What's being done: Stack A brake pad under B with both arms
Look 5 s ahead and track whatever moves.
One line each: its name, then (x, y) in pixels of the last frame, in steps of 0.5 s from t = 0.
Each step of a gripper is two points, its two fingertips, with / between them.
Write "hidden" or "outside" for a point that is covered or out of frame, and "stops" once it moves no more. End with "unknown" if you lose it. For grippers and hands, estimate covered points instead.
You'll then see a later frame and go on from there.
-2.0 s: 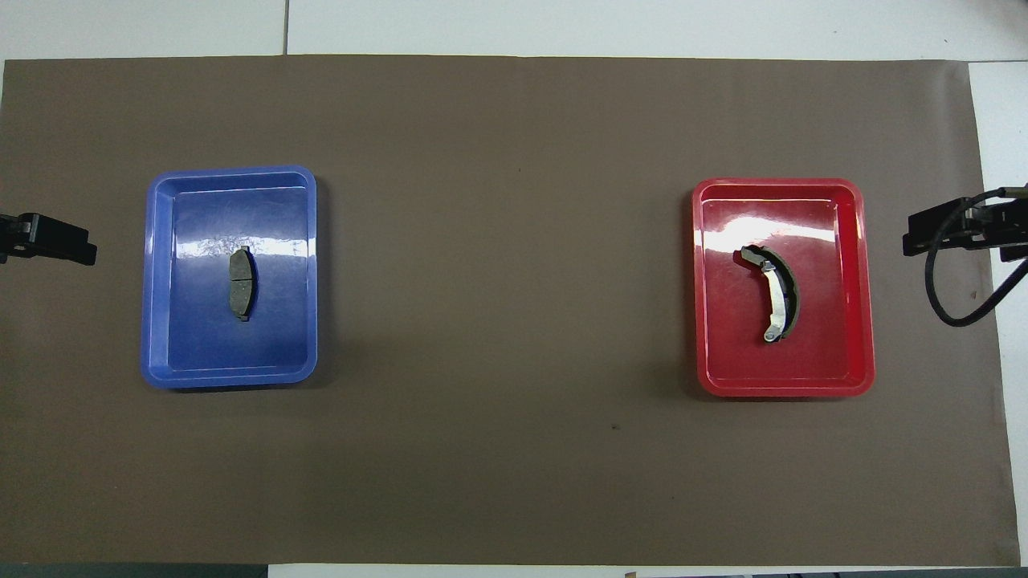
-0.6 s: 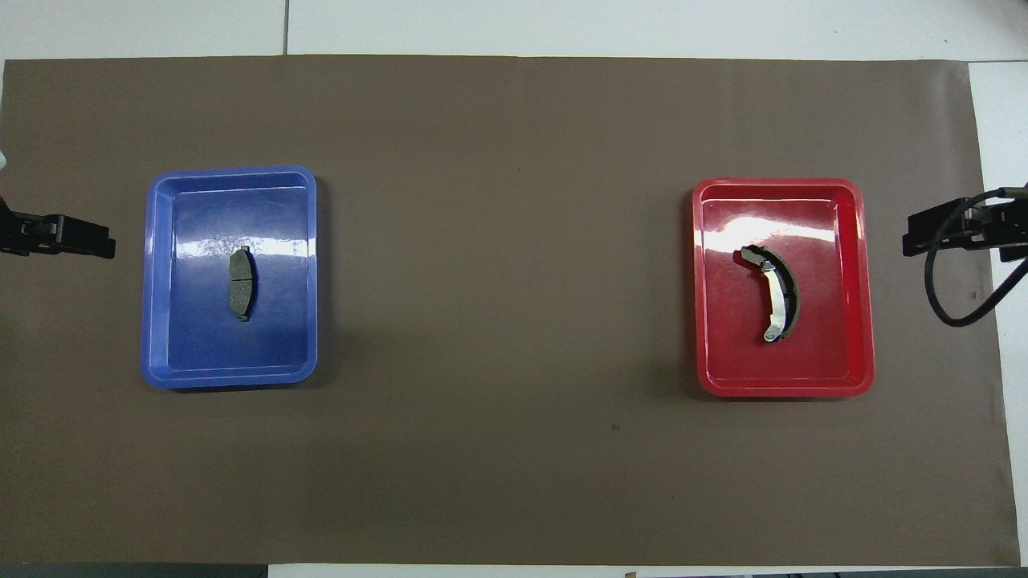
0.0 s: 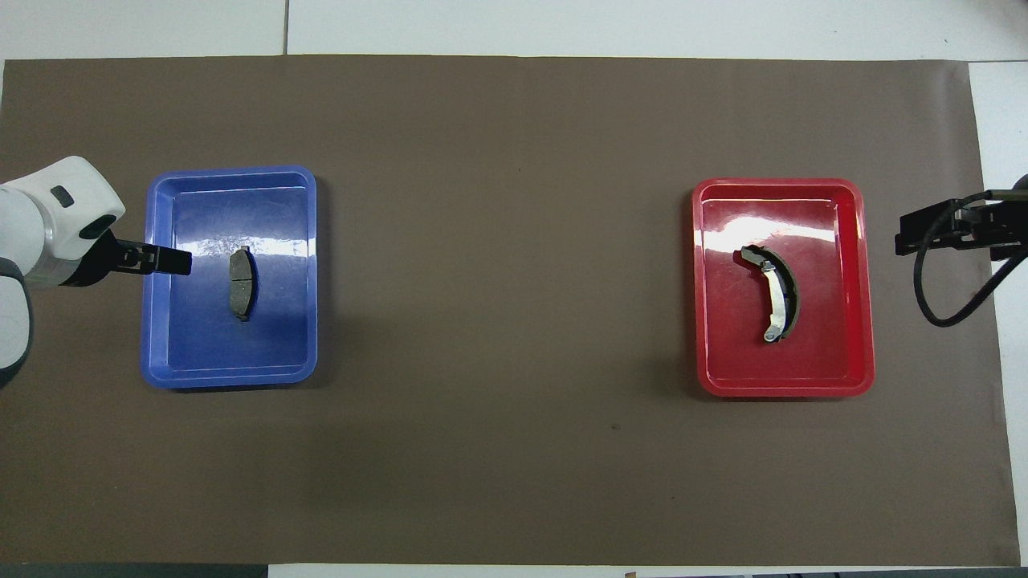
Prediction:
flat gray brake pad: (241, 284) (241, 284) (241, 284) (241, 281) (277, 276) (347, 275) hidden hidden hidden (514, 283) hidden
curved brake shoe: (773, 292) (773, 292) (773, 292) (773, 292) (772, 292) (778, 285) (799, 265) (731, 266) (663, 266) (592, 269) (523, 275)
robot's left gripper: (177, 261)/(107, 256) (228, 272)/(168, 267) (257, 278)/(202, 274) (247, 281)/(222, 279) (264, 266)/(239, 264) (406, 279)/(381, 279) (505, 282)/(481, 282) (531, 276)/(479, 276) (414, 250)/(351, 255) (228, 258)/(156, 257) (89, 267)/(8, 265)
robot's right gripper: (995, 249)/(905, 244) (876, 255)/(808, 255) (814, 279)/(756, 285) (807, 287)/(752, 294) (794, 289)/(758, 294) (794, 286)/(769, 290) (822, 262)/(795, 265) (826, 248)/(798, 250) (727, 255)/(699, 257) (592, 271)/(564, 271) (547, 277)/(521, 276)

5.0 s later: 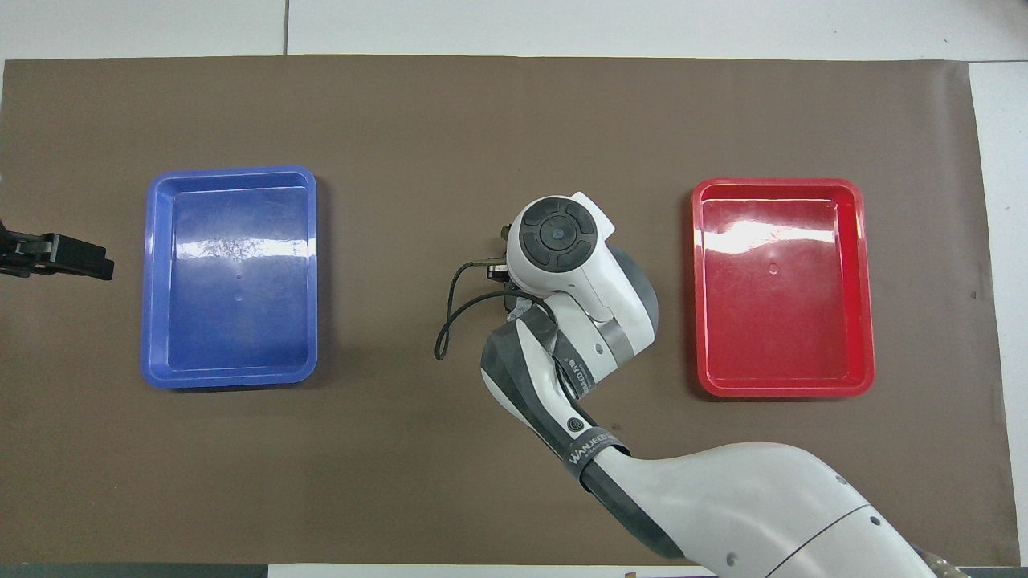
robot's left gripper: (98, 267)/(18, 266) (33, 267)/outside (46, 272)/outside (44, 269)/outside (51, 268)/outside (52, 269)/outside (58, 270)/outside (65, 271)/outside stops
robot's right gripper: (548, 276)/(522, 275) (543, 280)/(517, 280) (543, 282)/(518, 282) (542, 281)/(517, 281) (541, 281)/(516, 281) (549, 285)/(503, 285) (612, 246)/(552, 239) (791, 203)/(722, 193) (915, 249)/(836, 238) (1002, 272)/(912, 258) (993, 256)/(900, 248)

